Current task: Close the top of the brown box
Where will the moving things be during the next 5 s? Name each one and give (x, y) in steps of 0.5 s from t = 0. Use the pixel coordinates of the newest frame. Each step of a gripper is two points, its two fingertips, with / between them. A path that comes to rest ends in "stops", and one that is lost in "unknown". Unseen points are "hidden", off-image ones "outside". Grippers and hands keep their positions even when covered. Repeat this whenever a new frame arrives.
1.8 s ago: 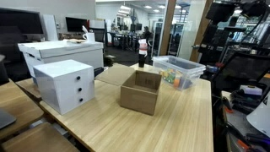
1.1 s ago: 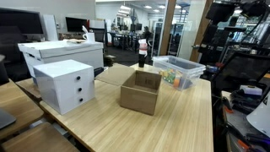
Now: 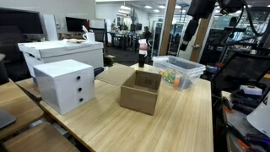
gripper: (185, 45)/(182, 50) (167, 43)/(163, 48) (159, 44)/(154, 49) (155, 46)/(150, 51) (136, 50)/(129, 54) (121, 48)/(114, 53) (117, 49)/(109, 53) (116, 52)/(108, 57) (111, 56)/(102, 61) (109, 58)/(100, 63) (105, 61)/(96, 66)

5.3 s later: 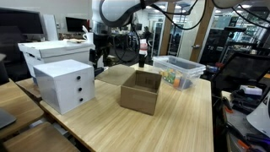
brown cardboard box: (135, 88) (135, 88) (135, 87) (136, 87) (136, 87) (136, 88) (136, 88) (136, 88) (138, 88) (143, 88) (143, 87)
gripper: (104, 63)/(95, 68) (104, 66)/(96, 71) (105, 71)/(100, 74) (108, 68)/(108, 68) (107, 60)/(107, 61) (106, 58)/(105, 58) (104, 64)/(104, 64) (105, 71)/(104, 71) (111, 71)/(111, 71) (115, 67)/(115, 67) (117, 61)/(117, 62)

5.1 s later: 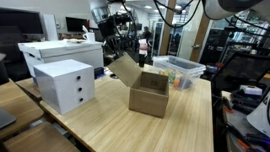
brown cardboard box: (143, 87) (144, 87) (144, 87) (145, 87) (147, 90) (148, 92) (149, 95) (150, 97) (148, 98) (145, 98) (144, 98)
gripper: (118, 60)/(117, 61) (119, 59)/(118, 59) (124, 60)/(124, 61) (128, 60)/(127, 60) (138, 59)/(137, 59) (143, 69)/(143, 69) (150, 79)/(150, 80) (154, 82)/(153, 82) (150, 83)/(149, 83) stops

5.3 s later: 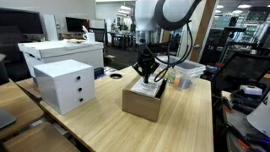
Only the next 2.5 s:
gripper: (146, 82)/(146, 82) (144, 82)/(144, 82) (142, 77)/(138, 78) (142, 61)/(131, 65) (136, 55)/(127, 60) (138, 47)/(133, 52)

